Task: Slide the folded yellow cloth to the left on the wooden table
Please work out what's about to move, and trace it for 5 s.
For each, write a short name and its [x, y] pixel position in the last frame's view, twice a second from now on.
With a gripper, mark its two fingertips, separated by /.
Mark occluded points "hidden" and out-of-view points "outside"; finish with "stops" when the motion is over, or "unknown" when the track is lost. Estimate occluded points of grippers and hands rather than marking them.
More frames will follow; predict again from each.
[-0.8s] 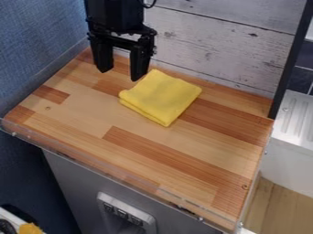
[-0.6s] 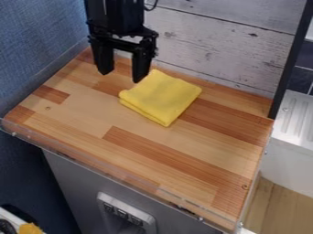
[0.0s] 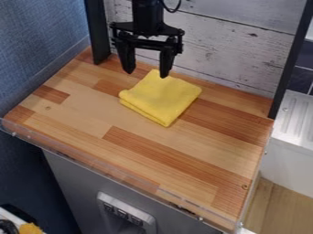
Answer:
folded yellow cloth: [160, 97] [160, 97] [160, 97] [160, 97] [161, 97] [161, 97] [150, 95] [137, 93] [129, 92] [125, 92] [125, 92]
black robot gripper: [130, 73]/[163, 78] [139, 73]/[173, 75] [154, 83]/[171, 83] [165, 96]/[170, 96] [167, 102]/[171, 102] [167, 105]/[172, 105] [154, 104]/[159, 104] [139, 99]/[147, 100] [129, 85]/[151, 91] [133, 81]/[165, 91] [148, 87]/[185, 100]

